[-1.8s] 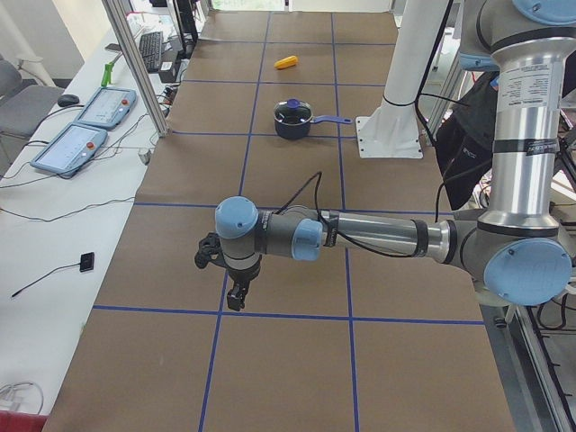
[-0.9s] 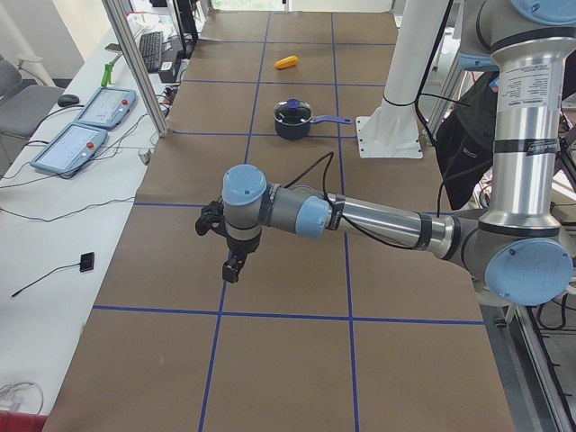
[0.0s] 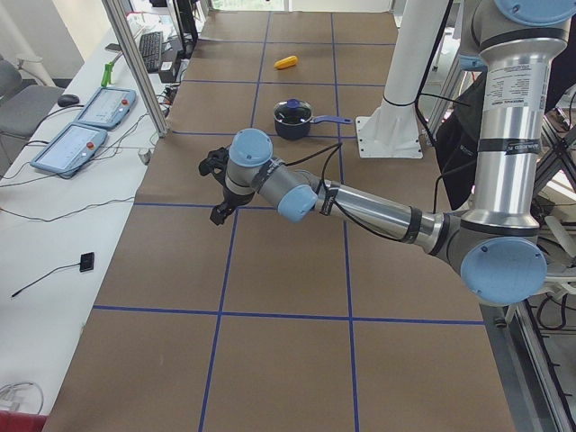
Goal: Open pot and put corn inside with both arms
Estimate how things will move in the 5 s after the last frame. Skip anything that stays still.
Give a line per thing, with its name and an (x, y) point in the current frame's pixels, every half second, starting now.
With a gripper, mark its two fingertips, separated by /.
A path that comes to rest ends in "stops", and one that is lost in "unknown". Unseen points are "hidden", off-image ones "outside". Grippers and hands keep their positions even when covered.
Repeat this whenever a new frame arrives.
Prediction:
glass lid with blue knob: (292, 111) (292, 111) (292, 111) (292, 111) (292, 111) (292, 111) (293, 110) (294, 108) (295, 106) (298, 130) (303, 168)
robot's left gripper: (221, 221)/(243, 202) (235, 192)/(250, 171) (252, 150)/(262, 132) (280, 118)/(286, 103) (289, 106)/(292, 93) (290, 108)/(293, 96) (291, 111)/(294, 99) (291, 112)/(293, 101) (292, 107)/(294, 98) (293, 118)/(297, 108) (296, 160)/(305, 151)

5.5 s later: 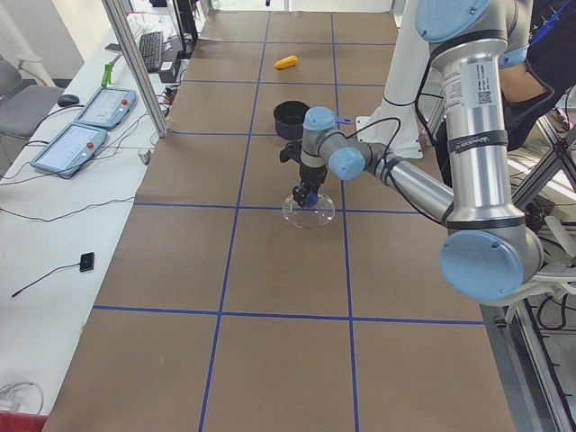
glass lid with blue knob: (309, 209) (309, 223) (309, 237) (309, 251) stops
yellow corn cob: (286, 62) (286, 62) (286, 62) (286, 62) (286, 62) (286, 62) (286, 62) (286, 62) (284, 64) (281, 67) (265, 87)
robot's left gripper: (302, 215)/(314, 205) (303, 247)/(315, 236) (299, 250)/(316, 235) (281, 256)/(297, 236) (265, 272)/(277, 245) (266, 279)/(274, 248) stops
robot's right gripper: (269, 7)/outside (268, 7)/outside (268, 7)/outside (268, 8)/outside (268, 9)/outside (270, 21)/(269, 13) (276, 49)/(274, 41) (282, 66)/(278, 57) (284, 70)/(281, 66) (273, 75)/(271, 71) (257, 92)/(259, 89)

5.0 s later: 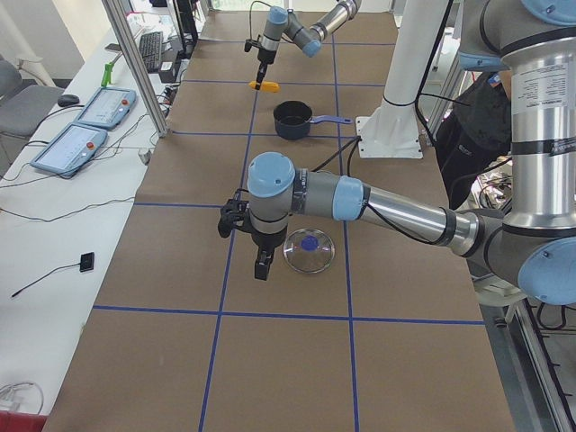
yellow corn cob: (265, 86) (274, 101) (283, 114) (291, 121) (295, 124) stops
robot's left gripper: (263, 276)/(272, 246) (263, 276)/(271, 246) (263, 276)/(271, 246) (263, 277)/(271, 246) (263, 278)/(272, 247) (271, 290)/(275, 258) (273, 297)/(278, 265) (278, 301)/(287, 270) stops
robot's right gripper: (258, 92)/(259, 89) (264, 105)/(267, 103) (271, 112)/(276, 106) (258, 97)/(264, 90) (244, 55)/(245, 45) (258, 19)/(255, 10) (280, 6)/outside stops

